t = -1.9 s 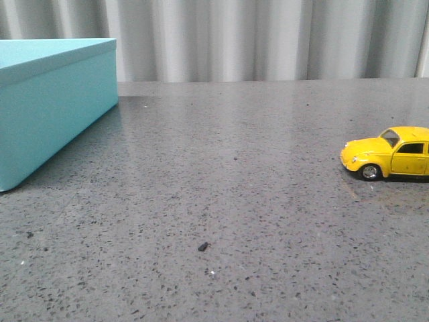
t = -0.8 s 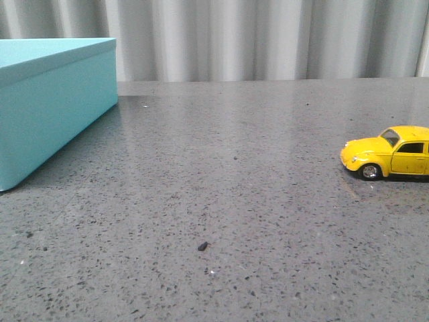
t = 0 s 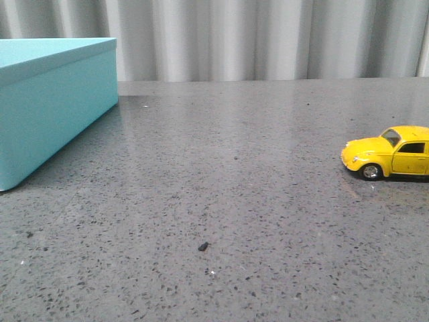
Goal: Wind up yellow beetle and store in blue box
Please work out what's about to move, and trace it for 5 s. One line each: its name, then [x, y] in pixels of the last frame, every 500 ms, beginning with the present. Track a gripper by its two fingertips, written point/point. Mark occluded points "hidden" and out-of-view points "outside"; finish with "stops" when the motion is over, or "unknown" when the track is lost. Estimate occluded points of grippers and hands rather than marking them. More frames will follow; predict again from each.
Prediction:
right gripper: outside outside outside outside outside outside outside [428, 115]/[421, 108] [421, 120]/[413, 114] [412, 127]/[403, 121] [413, 130]/[405, 124]

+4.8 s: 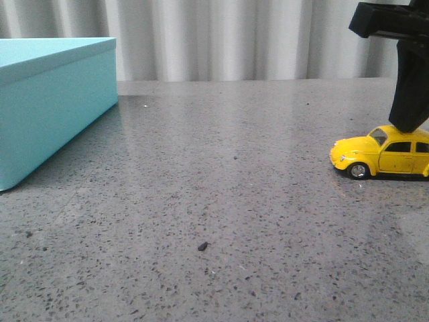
yellow toy beetle car: [390, 152] [407, 152] [422, 150] [381, 147] [231, 141] [111, 137] stops
left gripper: outside outside outside outside outside outside outside outside [119, 55]/[126, 25] [99, 97]/[119, 62] [102, 138]/[120, 105]
right gripper: [406, 131]/[398, 125] [422, 130]/[416, 124] outside outside outside outside outside outside outside outside outside

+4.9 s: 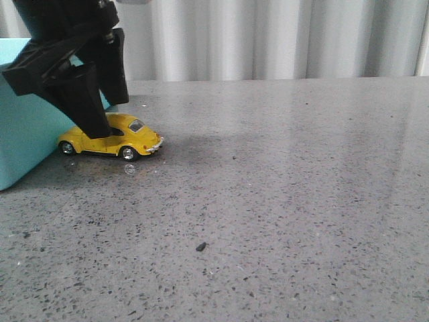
yellow toy beetle car: [111, 137] [111, 137] [118, 129] [136, 108] [86, 0] [13, 0] hidden hidden hidden hidden hidden
left gripper: [101, 135]/[119, 101] [109, 147]/[124, 120] [122, 142]/[134, 121] [143, 111]/[149, 94] outside outside outside outside outside outside outside

